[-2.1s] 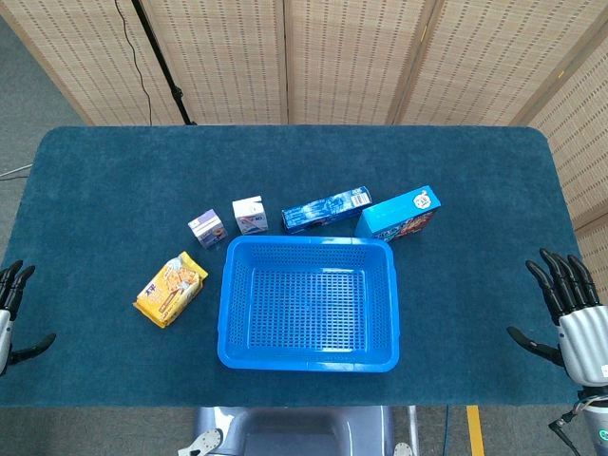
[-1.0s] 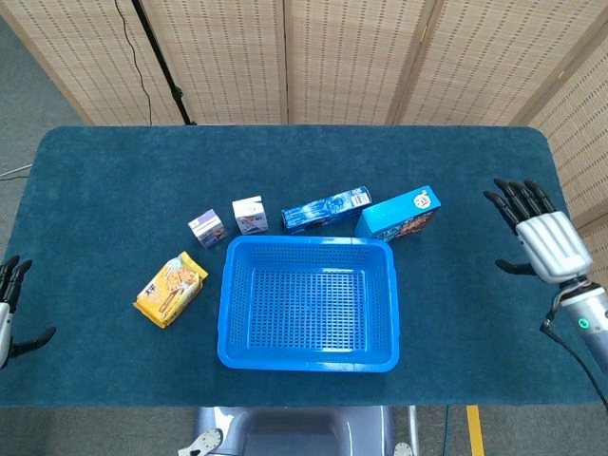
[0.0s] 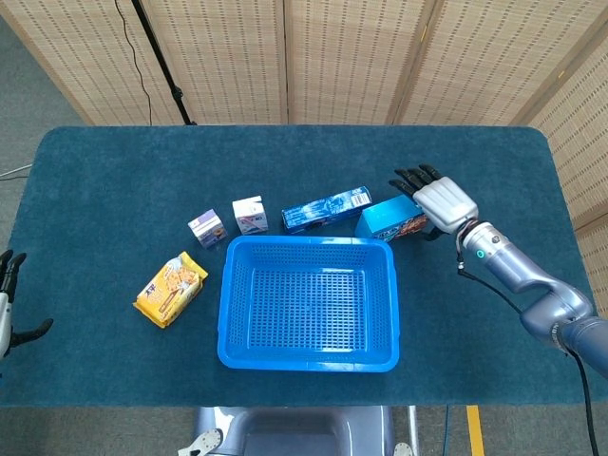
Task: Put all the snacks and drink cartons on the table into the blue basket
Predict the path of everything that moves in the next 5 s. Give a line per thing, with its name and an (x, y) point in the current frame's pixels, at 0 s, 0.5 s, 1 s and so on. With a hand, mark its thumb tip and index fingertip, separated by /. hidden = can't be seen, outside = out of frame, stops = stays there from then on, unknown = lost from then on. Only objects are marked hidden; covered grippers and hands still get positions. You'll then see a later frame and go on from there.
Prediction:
light blue cookie box: (398, 216) (388, 215) (381, 214) (359, 237) (332, 291) (333, 282) (333, 273) stops
left robot hand: (51, 320)/(25, 255) (50, 320)/(22, 254) (53, 321)/(25, 255) (55, 321)/(29, 255) (55, 321)/(29, 255) (58, 323)/(32, 256) (64, 317)/(42, 249) (91, 319)/(78, 249) (130, 329)/(128, 257) (165, 330)/(165, 259) (176, 318)/(170, 253)
right robot hand: (425, 237)/(389, 182) (400, 211)/(379, 187) (399, 209)/(375, 184) (387, 233)/(355, 206) (350, 293)/(314, 274) (355, 297)/(321, 280) (405, 284)/(371, 247) (461, 289)/(439, 234) (503, 312)/(504, 250) (507, 323)/(513, 259) (508, 324)/(517, 260)

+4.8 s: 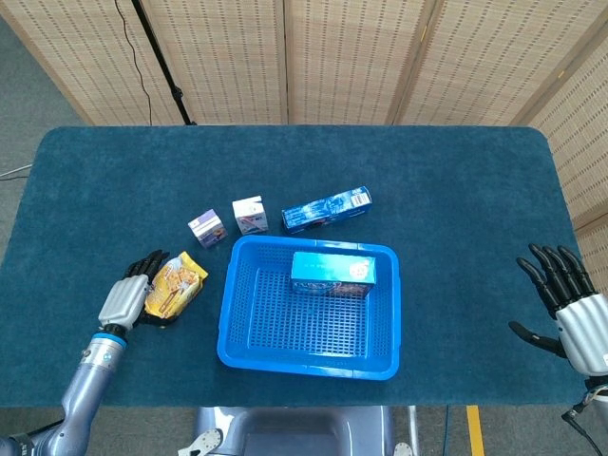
yellow cracker packet: (174, 289) (177, 287) (173, 277) (152, 260) (183, 272) (253, 311) (320, 329) (333, 321) stops
left robot hand: (174, 319)/(168, 254) (179, 317)/(173, 253) (176, 303)/(168, 250) (159, 287)/(150, 234) (176, 308)/(188, 249) (232, 341)/(270, 297) (294, 350)/(338, 318) (314, 347)/(360, 315) (272, 295)/(306, 245) (210, 239)/(225, 176) (203, 245)/(209, 181)
right robot hand: (509, 324)/(518, 259) (507, 325)/(516, 260) (508, 325)/(519, 260) (509, 324)/(521, 260) (506, 322)/(518, 257) (509, 320)/(523, 253) (512, 316)/(528, 250) (515, 312)/(531, 244) (509, 313)/(524, 247) (502, 315)/(514, 248) (501, 312)/(511, 246)

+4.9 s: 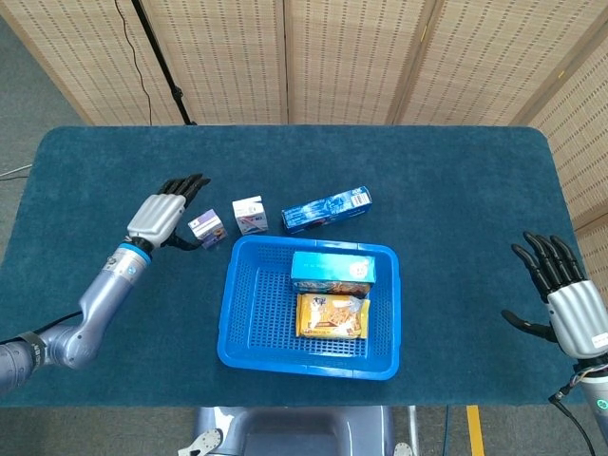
purple drink carton: (207, 229) (207, 229) (208, 230) (206, 224) (210, 222) (238, 269) (267, 323) (260, 304) stops
left robot hand: (201, 243)/(209, 180) (209, 250)/(211, 187) (210, 244)/(215, 205) (206, 233)/(210, 206) (210, 233)/(215, 205) (235, 282)/(249, 256) (266, 345)/(295, 318) (267, 326)/(304, 273) (244, 260)/(263, 196) (232, 227)/(243, 164) (237, 228)/(246, 168)

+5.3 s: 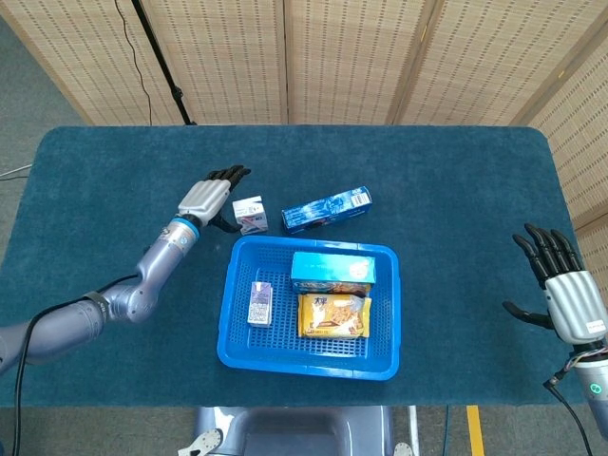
white milk carton: (250, 215) (250, 214) (251, 200) (251, 212) (243, 254) (257, 269) (261, 265) stops
left robot hand: (241, 226)/(250, 171) (248, 222)/(254, 193) (250, 210)/(254, 180) (246, 227)/(255, 192) (239, 267)/(253, 236) (244, 286)/(269, 227) (228, 262)/(245, 197) (153, 266)/(156, 197) (96, 289)/(82, 220) (70, 293)/(48, 227) (66, 291)/(42, 225)
right robot hand: (503, 303)/(514, 237) (505, 301)/(516, 234) (503, 303)/(513, 236) (502, 305)/(511, 237) (502, 305)/(511, 237) (502, 305)/(512, 237) (503, 301)/(513, 233) (487, 261)/(482, 193) (421, 230)/(395, 166) (388, 228)/(356, 173) (365, 227)/(336, 175)

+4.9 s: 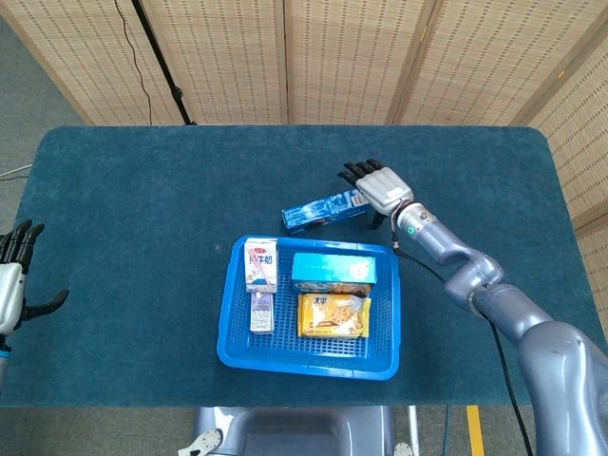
long dark blue cookie box: (327, 210) (327, 210) (325, 204) (324, 194) (340, 210) (370, 240) (393, 270) (384, 297) (342, 317) (320, 316) (325, 304)
left robot hand: (67, 292)/(44, 225) (62, 287)/(35, 222) (65, 287)/(40, 222) (67, 288)/(43, 222) (69, 290)/(46, 224) (71, 290)/(49, 225) (73, 291)/(53, 226) (76, 292)/(57, 227) stops
right robot hand: (369, 227)/(339, 174) (351, 229)/(322, 181) (339, 213)/(326, 187) (340, 202)/(325, 177) (358, 217)/(341, 192) (387, 249)/(371, 222) (408, 279)/(393, 254) (395, 308)/(381, 283) (350, 326)/(335, 303) (324, 328)/(301, 302) (334, 320)/(299, 284)

